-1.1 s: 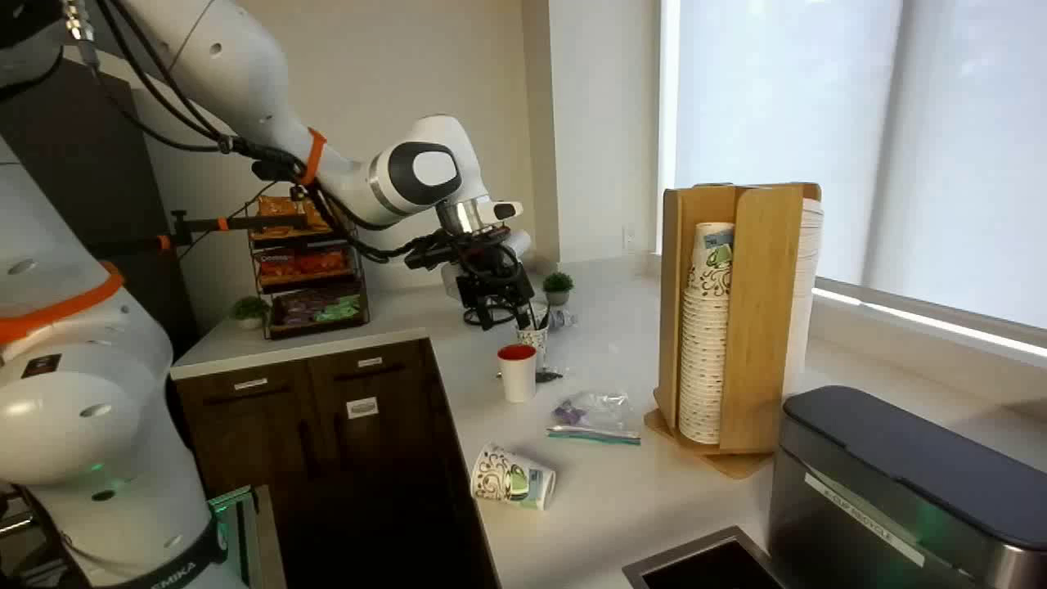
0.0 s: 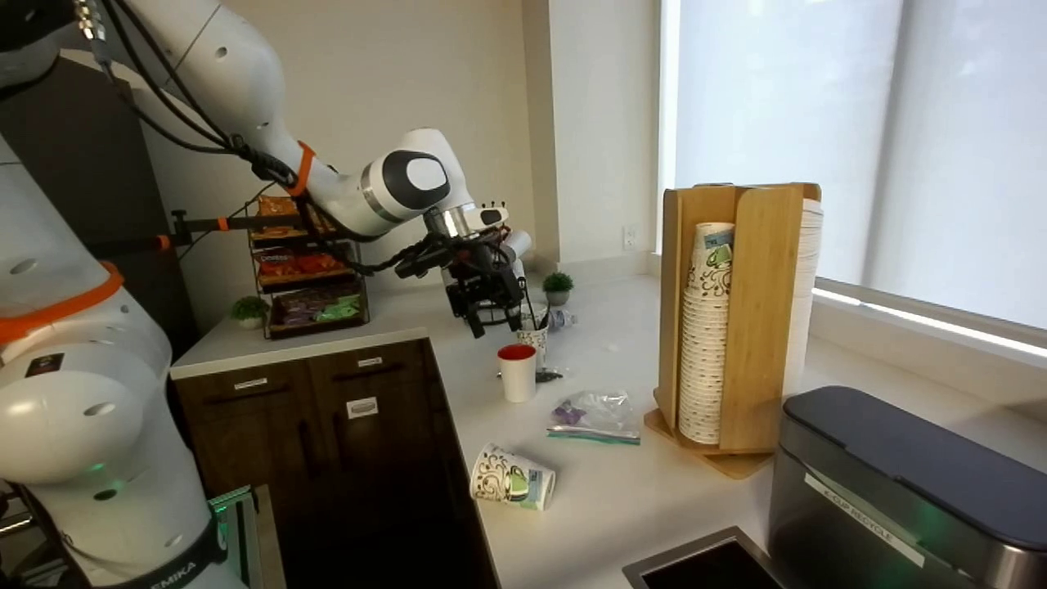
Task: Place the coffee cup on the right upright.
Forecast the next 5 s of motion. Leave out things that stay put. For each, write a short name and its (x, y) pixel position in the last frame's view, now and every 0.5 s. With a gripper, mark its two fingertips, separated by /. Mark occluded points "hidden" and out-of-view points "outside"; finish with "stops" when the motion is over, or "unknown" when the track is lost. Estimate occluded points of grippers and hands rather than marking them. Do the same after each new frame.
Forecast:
gripper: (518, 329)/(483, 336) (498, 360)/(463, 376) (502, 369)/(465, 390) (487, 386)/(454, 407) (466, 422)/(439, 442) (492, 408)/(462, 433) (505, 405)/(473, 432) (504, 419)/(472, 445) (507, 437)/(480, 457) (502, 453)/(494, 459) (509, 450)/(508, 451)

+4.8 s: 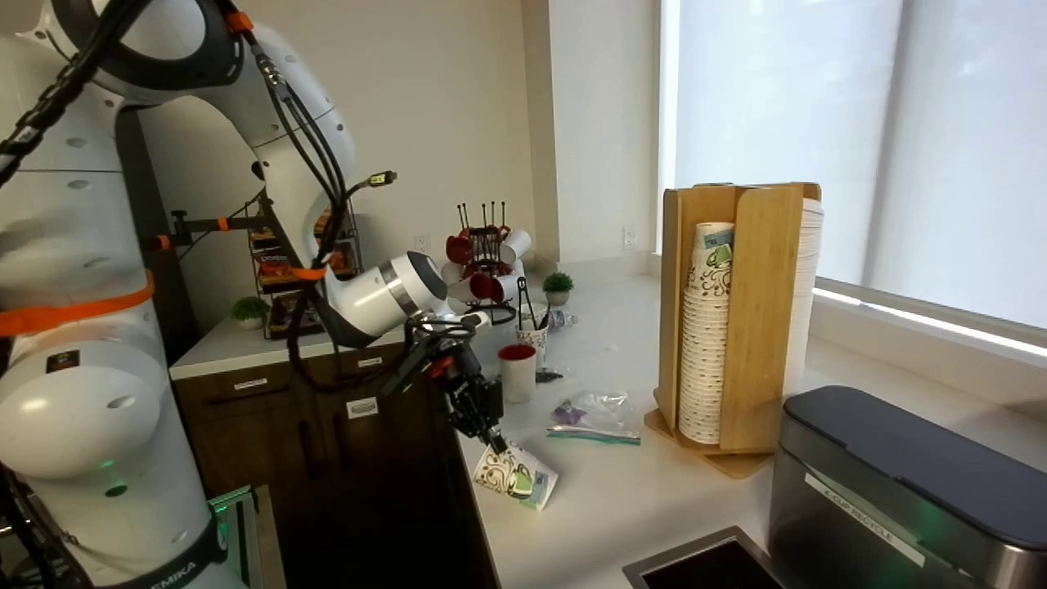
patterned paper coffee cup: (514, 474) (547, 470) (566, 438) (546, 408) (514, 404) (480, 402) (468, 401) (502, 423) (515, 437) (524, 440) (538, 434)
gripper: (503, 450)/(501, 451) (538, 453)/(536, 453) (558, 433)/(556, 432) (537, 400)/(535, 399) (511, 419)/(509, 418) (506, 424)/(504, 423) (482, 404)/(481, 402) (507, 423)/(506, 421) (517, 435)/(516, 433) (524, 436)/(523, 434) (535, 431)/(534, 429)

